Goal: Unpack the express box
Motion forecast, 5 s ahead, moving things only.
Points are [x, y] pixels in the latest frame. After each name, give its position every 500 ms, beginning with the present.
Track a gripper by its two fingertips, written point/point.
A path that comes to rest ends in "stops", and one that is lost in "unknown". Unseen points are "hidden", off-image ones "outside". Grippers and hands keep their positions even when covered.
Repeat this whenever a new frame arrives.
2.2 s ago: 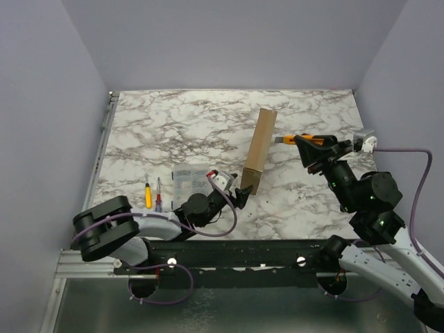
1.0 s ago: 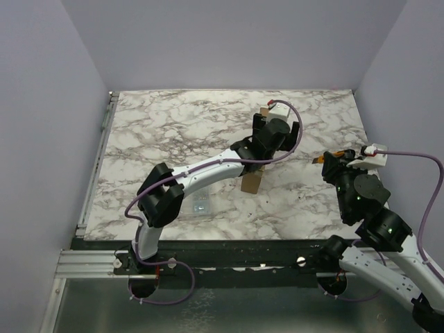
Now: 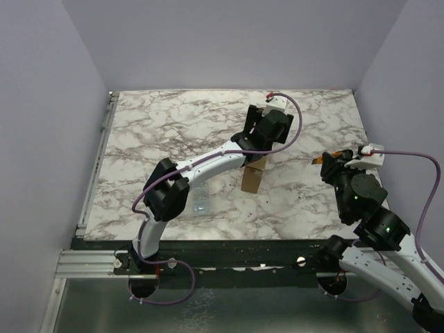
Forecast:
brown cardboard box: [259, 151] [255, 158] [246, 175] [243, 186] [243, 186] [243, 186] [243, 186] [245, 187] [246, 185] [251, 181] [265, 183]
orange utility knife: [331, 156] [331, 156] [315, 153] [290, 148] [289, 150] [289, 155] [289, 159] [294, 162] [307, 151] [320, 135] [311, 144]
robot's left gripper: [255, 122]/[279, 128] [258, 131]/[273, 137] [251, 162]/[259, 177] [251, 170]/[256, 187] [251, 170]/[256, 187] [251, 170]/[256, 187] [251, 170]/[256, 186] [252, 170]/[258, 186] [256, 167]/[263, 183] [252, 159]/[264, 169] [250, 167]/[262, 156]
robot's right gripper: [327, 152]/[331, 153] [328, 152]/[332, 153] [314, 145]/[319, 145] [282, 144]/[286, 143] [284, 147]/[287, 145] [284, 151]/[288, 150] [284, 157]/[287, 155] [289, 161]/[292, 160] [298, 153]/[302, 153] [317, 130]/[321, 131] [307, 139]/[311, 139]

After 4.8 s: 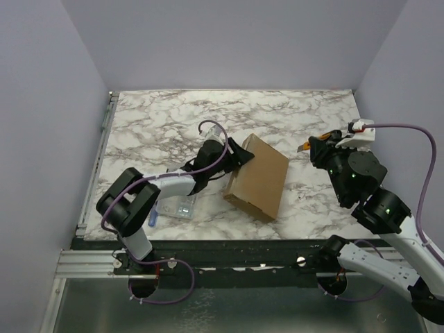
brown cardboard box: [257, 178] [272, 188] [267, 192] stops
orange utility knife: [317, 141] [297, 148] [269, 152] [260, 152] [256, 151] [253, 151] [253, 153] [252, 154] stops
robot's left gripper: [244, 161]/[254, 155] [236, 174]/[251, 164] [224, 148]/[237, 144] [240, 158]/[248, 157] [238, 159]/[246, 158] [236, 157]/[245, 156] stops
robot's right gripper: [312, 137]/[317, 137] [295, 147]/[299, 147] [262, 147]/[265, 147] [257, 147]/[261, 147] [252, 146]/[255, 146] [249, 148]/[253, 148] [248, 150]/[251, 150] [247, 151]/[250, 151] stops

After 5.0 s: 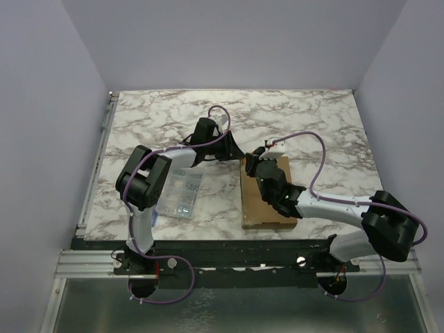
orange utility knife: [251, 157] [251, 157] [252, 159] [252, 160] [253, 161] [254, 164] [254, 164] [254, 164] [251, 168] [247, 172] [244, 175]
robot's left gripper: [239, 156]/[244, 155] [239, 157]/[244, 155] [239, 157]/[244, 155] [239, 157]/[244, 155] [239, 157]/[244, 155] [239, 157]/[244, 155] [239, 157]/[244, 155] [239, 157]/[244, 155] [239, 157]/[244, 155] [236, 160]/[240, 158] [221, 153]/[235, 149]
robot's right gripper: [247, 154]/[251, 154] [248, 155]/[251, 155] [248, 156]/[252, 156] [248, 158]/[252, 158] [250, 157]/[254, 158] [250, 160]/[254, 161] [250, 161]/[253, 161] [250, 161]/[253, 161] [248, 164]/[251, 164] [239, 181]/[243, 181] [237, 184]/[241, 183]

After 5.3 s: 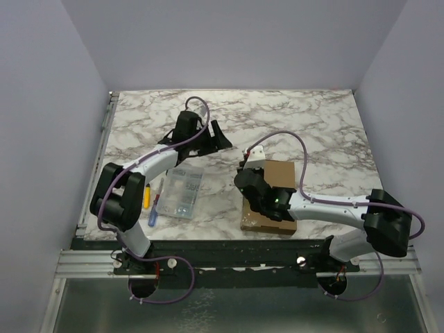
brown cardboard box: [269, 197] [267, 191] [267, 190] [268, 189] [268, 189] [268, 188] [266, 179] [262, 167] [262, 169] stops
orange utility knife: [243, 176] [241, 171] [240, 173] [241, 188] [241, 200] [241, 204] [240, 195] [237, 179] [259, 163] [291, 156] [286, 167]
robot's left gripper: [219, 150]/[232, 145] [231, 163]/[245, 160] [234, 161]/[241, 160] [235, 160]/[242, 158] [235, 160]/[242, 158] [235, 160]/[242, 158] [218, 150]/[235, 148] [226, 164]/[240, 162] [225, 171]/[241, 170] [217, 158]/[232, 152] [244, 149]/[258, 146]
robot's right gripper: [242, 168]/[246, 168] [238, 165]/[242, 164] [239, 169]/[242, 169] [240, 187]/[244, 187] [241, 201]/[244, 201] [243, 205]/[247, 204] [242, 187]/[246, 187] [237, 173]/[241, 173] [252, 153]/[256, 153] [296, 150]/[300, 150] [278, 170]/[282, 170]

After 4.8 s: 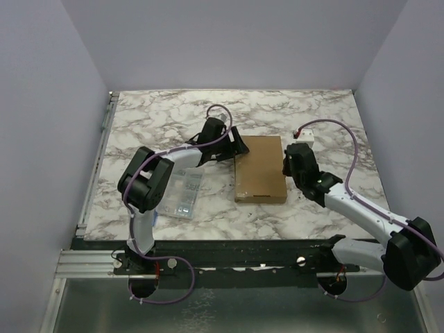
orange utility knife: [287, 163] [284, 174] [302, 154] [304, 152] [293, 164] [285, 174] [304, 150] [296, 157] [293, 170] [301, 156] [299, 154]
robot's left gripper: [234, 155]/[248, 150] [258, 146]/[275, 150] [217, 144]/[238, 145] [222, 183]/[241, 180] [231, 158]/[251, 155] [242, 120]/[262, 125] [226, 167]/[245, 170] [232, 184]/[250, 186] [219, 168]/[238, 173] [248, 170]/[259, 189] [272, 184]/[277, 206]
robot's right gripper: [286, 160]/[290, 160] [273, 177]/[276, 177] [307, 144]/[311, 145] [306, 142]/[309, 141] [296, 167]/[299, 167] [278, 172]/[281, 172] [309, 139]/[313, 139] [293, 156]/[296, 155] [292, 163]/[295, 163] [302, 148]/[306, 149] [301, 146]/[304, 147]

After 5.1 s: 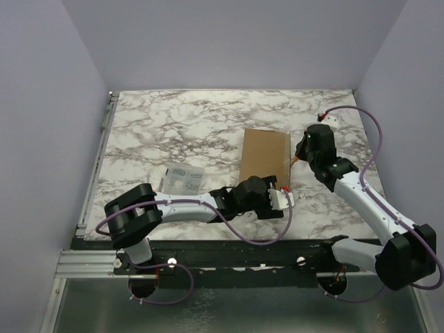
orange utility knife: [299, 154] [298, 154] [298, 160] [295, 166] [298, 161] [295, 156] [294, 155] [293, 155] [293, 155] [294, 157] [294, 159]
robot's left gripper: [273, 186]/[277, 208] [276, 184]/[281, 205] [272, 182]/[280, 198] [274, 179]/[282, 190] [270, 180]/[280, 193] [270, 179]/[281, 192] stops
robot's right gripper: [300, 145]/[304, 146] [299, 146]/[303, 147] [298, 153]/[301, 154] [292, 163]/[295, 164] [299, 149]/[303, 150] [296, 147]/[299, 147] [294, 147]/[297, 147] [293, 147]/[297, 148] [294, 147]/[297, 148] [294, 148]/[298, 149] [294, 156]/[298, 156]

